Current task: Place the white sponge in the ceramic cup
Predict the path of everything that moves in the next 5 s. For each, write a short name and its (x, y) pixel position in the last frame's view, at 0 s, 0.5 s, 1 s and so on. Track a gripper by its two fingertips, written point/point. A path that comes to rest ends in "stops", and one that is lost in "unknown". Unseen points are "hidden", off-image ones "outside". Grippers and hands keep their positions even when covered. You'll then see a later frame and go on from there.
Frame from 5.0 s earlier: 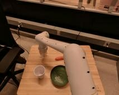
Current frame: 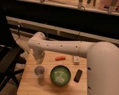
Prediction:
white sponge: (39, 62) (39, 62) (39, 63) (39, 64) (39, 64) (39, 65) (39, 66) (39, 66) (39, 67) (39, 68) (39, 68)
robot's right gripper: (41, 62)/(40, 62) (41, 63)/(40, 63) (41, 64)/(40, 64) (41, 65)/(40, 64) (41, 65)/(40, 65) (41, 66)/(40, 65) (42, 66)/(41, 66) (42, 67)/(41, 67) (41, 67)/(40, 67) stops

